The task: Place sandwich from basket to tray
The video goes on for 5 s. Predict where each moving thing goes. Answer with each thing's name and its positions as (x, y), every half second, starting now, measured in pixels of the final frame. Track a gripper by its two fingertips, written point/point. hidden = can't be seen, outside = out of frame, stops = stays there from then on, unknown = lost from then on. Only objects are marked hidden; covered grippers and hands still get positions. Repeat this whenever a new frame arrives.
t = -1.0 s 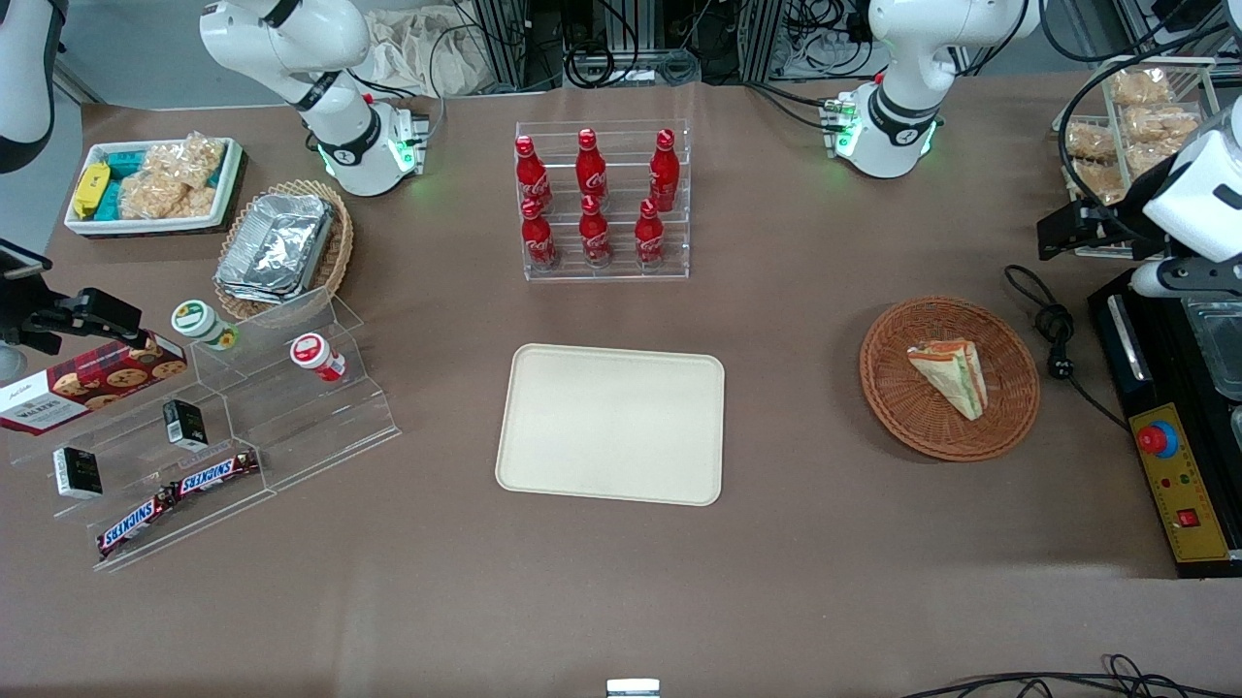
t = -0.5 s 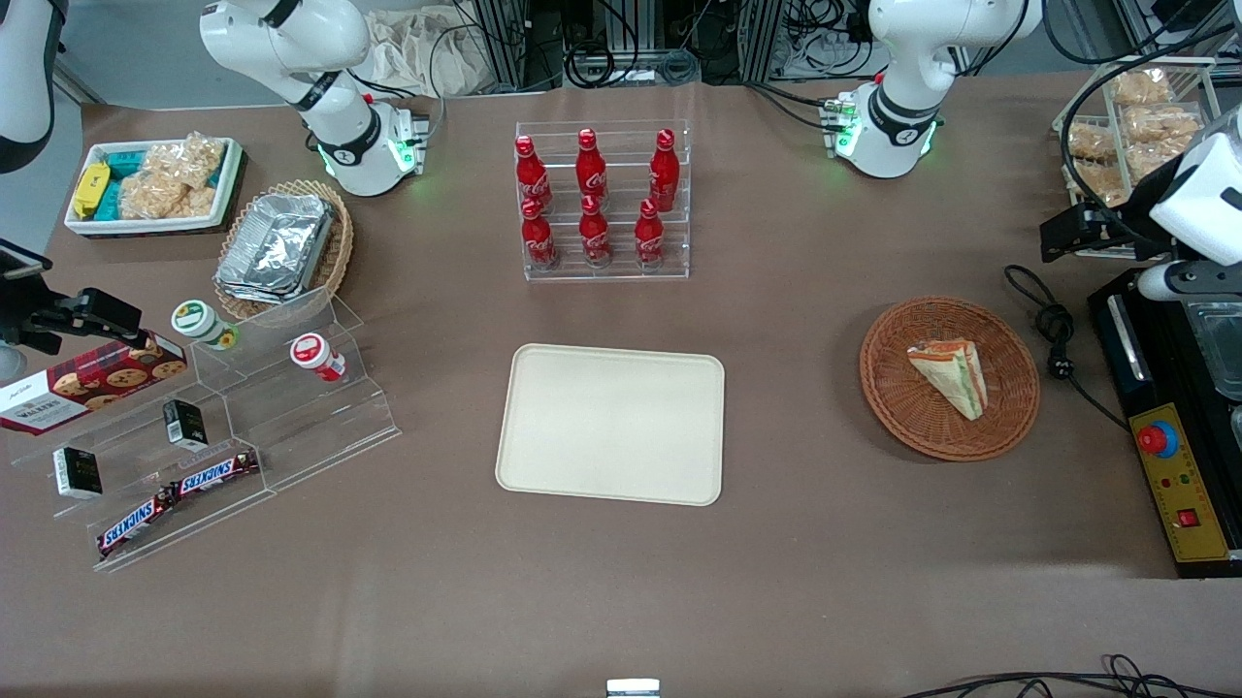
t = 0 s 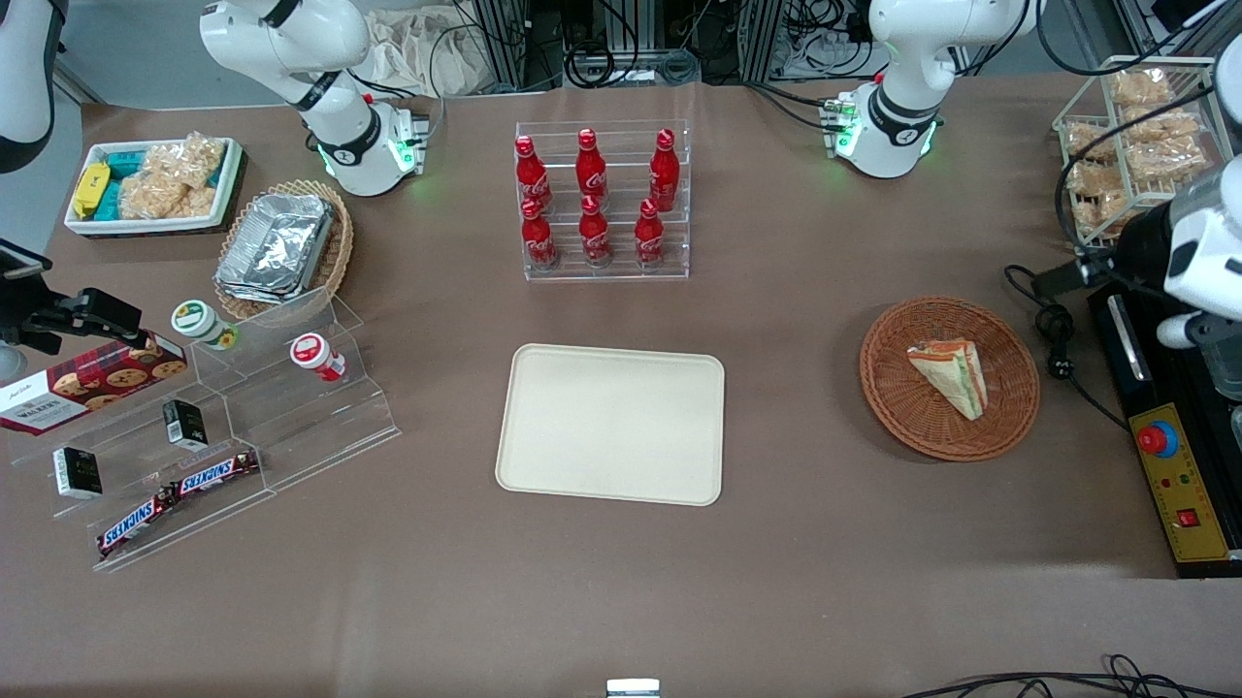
triangular wrapped sandwich: (951, 374) (951, 374) (951, 374) (955, 373) (969, 367) (902, 362) (785, 381) (720, 404) (692, 419) stops
gripper: (1041, 299)/(1106, 276) (987, 354)/(1029, 319) (952, 382)/(986, 347) (938, 388)/(964, 362) (959, 378)/(970, 367) (915, 358)/(926, 351) (766, 372)/(778, 370) (697, 385)/(706, 386) (686, 408)/(705, 410) (675, 422)/(727, 422) (799, 418)/(860, 402)

